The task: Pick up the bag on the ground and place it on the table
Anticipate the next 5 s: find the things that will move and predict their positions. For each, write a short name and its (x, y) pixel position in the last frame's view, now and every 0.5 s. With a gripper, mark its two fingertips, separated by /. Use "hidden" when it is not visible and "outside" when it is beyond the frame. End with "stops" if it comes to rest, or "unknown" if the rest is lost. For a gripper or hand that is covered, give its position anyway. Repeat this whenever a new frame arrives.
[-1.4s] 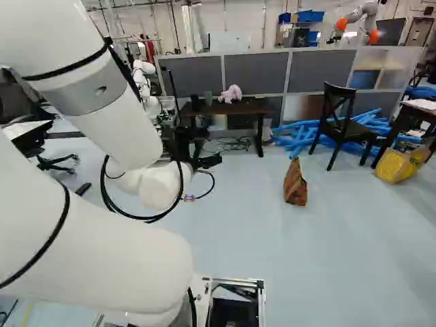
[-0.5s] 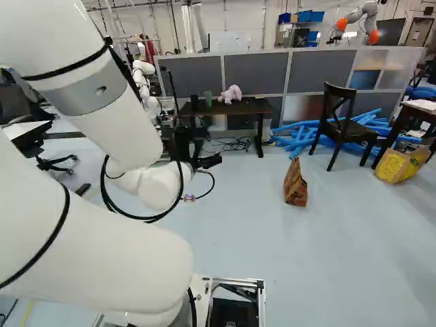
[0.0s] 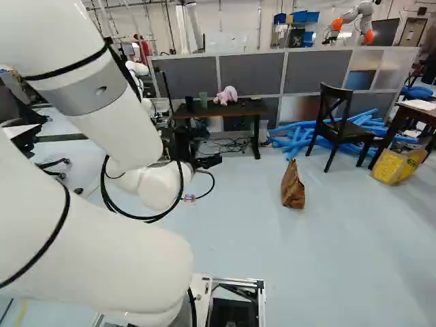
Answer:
brown paper bag: (292, 187) (273, 190) (253, 192) (242, 200) (236, 212) (230, 223) (228, 233) stops
black gripper with orange fingertips: (178, 159)/(221, 157) (178, 159)/(221, 157) (178, 159)/(221, 157) (178, 159)/(221, 157) (178, 159)/(221, 157) (178, 159)/(221, 157) (179, 159)/(221, 157) (181, 158)/(222, 156) (184, 162)/(223, 162) (188, 169)/(225, 171) (194, 180)/(228, 182)

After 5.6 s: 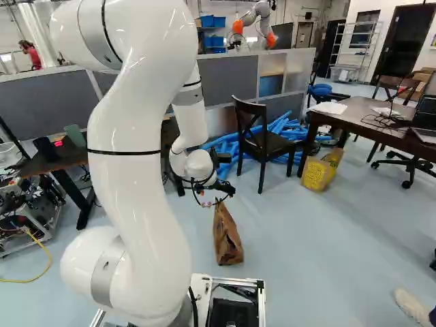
black gripper with orange fingertips: (200, 193)/(232, 195) (206, 200)/(234, 201) (208, 203)/(236, 205) (209, 206)/(236, 208) (210, 212)/(236, 214) (210, 217)/(236, 216) (210, 222)/(236, 219) (211, 226)/(236, 221) (213, 228)/(235, 223) (218, 229)/(230, 226) (221, 228)/(225, 227)

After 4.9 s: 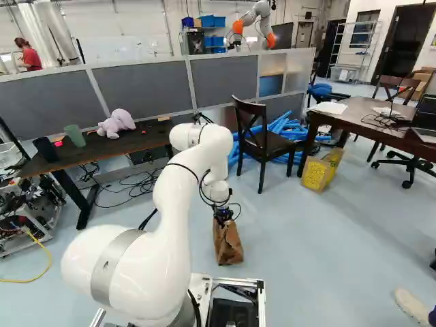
brown paper bag: (228, 238) (228, 238) (226, 236) (223, 235) (219, 235) (215, 237) (213, 238) (211, 236) (210, 234) (208, 233) (207, 232)
black gripper with orange fingertips: (221, 228)/(225, 228) (221, 227)/(225, 226) (218, 224)/(221, 223) (215, 221)/(218, 220) (210, 220)/(213, 219) (205, 222)/(209, 220) (202, 221)/(206, 220) (200, 219)/(204, 218) (199, 217)/(203, 216) stops

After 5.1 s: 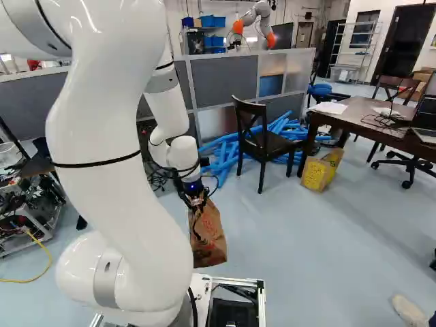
brown paper bag: (206, 232) (206, 230) (207, 225) (207, 220) (207, 215) (208, 210) (208, 203) (210, 193) (208, 182) (205, 177) (203, 177)
black gripper with orange fingertips: (198, 215)/(202, 213) (198, 212)/(202, 211) (199, 206)/(203, 205) (198, 201)/(202, 199) (198, 196)/(202, 194) (199, 190)/(203, 188) (200, 182)/(204, 180) (201, 170)/(205, 169) (199, 159)/(203, 158) (196, 155)/(201, 154) (195, 155)/(199, 154)

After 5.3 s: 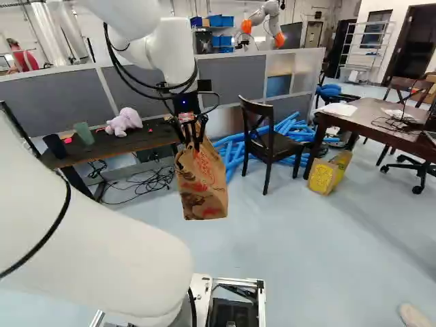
brown paper bag: (202, 177) (202, 177) (202, 177) (201, 177) (201, 177) (201, 177) (201, 177) (200, 178) (202, 178) (200, 172) (195, 158)
black gripper with orange fingertips: (193, 155)/(198, 155) (193, 155)/(198, 155) (193, 155)/(198, 155) (193, 155)/(198, 155) (193, 155)/(198, 155) (193, 155)/(198, 155) (193, 155)/(198, 155) (193, 155)/(198, 155) (194, 155)/(198, 155) (193, 149)/(198, 149) (190, 136)/(194, 135)

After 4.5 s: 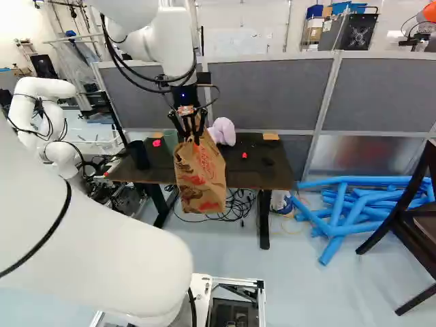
brown paper bag: (200, 172) (195, 158) (191, 148) (191, 144) (194, 139) (196, 136) (196, 134) (197, 133) (199, 130) (201, 127) (202, 130)
black gripper with orange fingertips: (193, 149)/(198, 149) (190, 136)/(194, 135) (188, 126)/(192, 125) (190, 123)/(194, 122) (194, 120)/(197, 118) (197, 118)/(199, 116) (199, 117)/(200, 115) (200, 116)/(201, 114) stops

